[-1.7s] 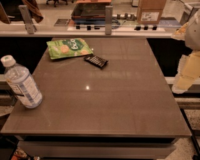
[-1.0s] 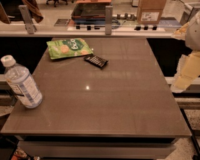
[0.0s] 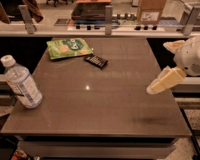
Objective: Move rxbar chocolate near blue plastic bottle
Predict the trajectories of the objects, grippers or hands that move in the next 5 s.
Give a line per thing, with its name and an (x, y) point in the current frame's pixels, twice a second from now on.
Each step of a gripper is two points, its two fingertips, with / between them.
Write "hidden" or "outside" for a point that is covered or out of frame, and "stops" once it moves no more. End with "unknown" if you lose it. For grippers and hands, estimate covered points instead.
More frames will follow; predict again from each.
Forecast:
robot gripper: (149, 91)/(164, 45) (140, 83)/(159, 40) (132, 74)/(154, 36) (125, 75)/(146, 39) (113, 77)/(133, 45) (104, 77)/(125, 48) (97, 76)/(118, 50) (93, 75)/(113, 51) (91, 73)/(110, 50) (90, 72)/(110, 50) (89, 70)/(106, 52)

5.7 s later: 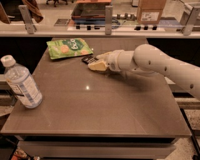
black rxbar chocolate bar: (94, 62) (94, 61) (95, 60) (97, 56) (100, 52) (98, 61) (93, 75) (84, 94) (73, 108) (63, 109) (54, 108)
robot gripper: (89, 66)/(97, 57) (91, 63)/(98, 56) (92, 62)/(98, 55) (94, 58)/(101, 51) (98, 54)/(104, 47) (97, 64)/(102, 54) (92, 79)/(97, 67) (82, 99)/(86, 85) (70, 114)/(74, 98) (61, 116)/(65, 100) (51, 114)/(56, 99)

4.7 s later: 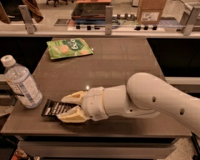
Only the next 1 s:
black rxbar chocolate bar: (60, 109) (54, 108) (53, 108)
robot gripper: (57, 116)/(62, 100) (51, 115)/(56, 99) (51, 115)/(55, 99)

